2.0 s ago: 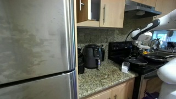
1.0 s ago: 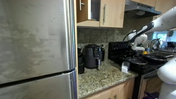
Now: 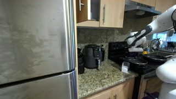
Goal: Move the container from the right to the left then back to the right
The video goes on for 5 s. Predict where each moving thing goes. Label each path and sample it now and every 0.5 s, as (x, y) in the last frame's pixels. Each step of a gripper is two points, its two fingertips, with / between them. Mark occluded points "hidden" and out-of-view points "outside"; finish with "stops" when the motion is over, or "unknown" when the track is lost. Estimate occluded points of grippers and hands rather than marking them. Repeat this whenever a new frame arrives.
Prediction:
clear plastic container with white contents: (125, 67) (125, 67) (125, 67) (125, 67) (125, 67) (125, 67) (125, 67) (121, 64) (116, 64) (107, 68) (98, 72)
gripper: (134, 59)/(127, 59) (136, 58)/(129, 58) (133, 58)/(126, 57) (131, 60)/(124, 59) (131, 61)/(124, 60) (129, 61)/(124, 60) (129, 61)/(125, 61) (123, 58)/(119, 57) (121, 56)/(117, 56) (106, 60)/(102, 61) (103, 63)/(99, 64)

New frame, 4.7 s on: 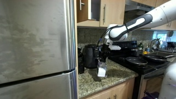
clear plastic container with white contents: (102, 69) (94, 74) (88, 76) (87, 76) (86, 77) (86, 77) (86, 77) (86, 77) (86, 77) (86, 75) (86, 75)
gripper: (104, 61)/(100, 61) (96, 65)/(92, 66) (89, 67)/(85, 69) (88, 68)/(84, 70) (89, 63)/(82, 64) (90, 60)/(83, 61) (93, 61)/(86, 62) (93, 63)/(86, 64) (90, 72)/(83, 75) (90, 69)/(84, 72) (89, 67)/(82, 70)

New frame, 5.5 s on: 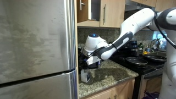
clear plastic container with white contents: (86, 75) (86, 75) (86, 75) (86, 75) (86, 75) (86, 75) (86, 75) (86, 75) (90, 71) (102, 66) (110, 66)
gripper: (86, 65)/(80, 67) (91, 60)/(86, 62) (94, 58)/(86, 61) (93, 59)/(85, 61) (93, 64)/(85, 66) (90, 65)/(82, 67) (89, 67)/(82, 68) (88, 67)/(83, 68) (91, 66)/(86, 66) (104, 58)/(99, 59) (112, 58)/(107, 58)

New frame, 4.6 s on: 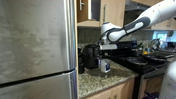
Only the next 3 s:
clear plastic container with white contents: (105, 65) (111, 66) (119, 65) (126, 65) (128, 65) (125, 65) (124, 65)
gripper: (107, 58)/(102, 58) (113, 58)/(108, 58) (125, 58)/(120, 58) (128, 59)/(123, 58) (131, 60)/(127, 59) (127, 61)/(124, 59) (125, 61)/(123, 59)

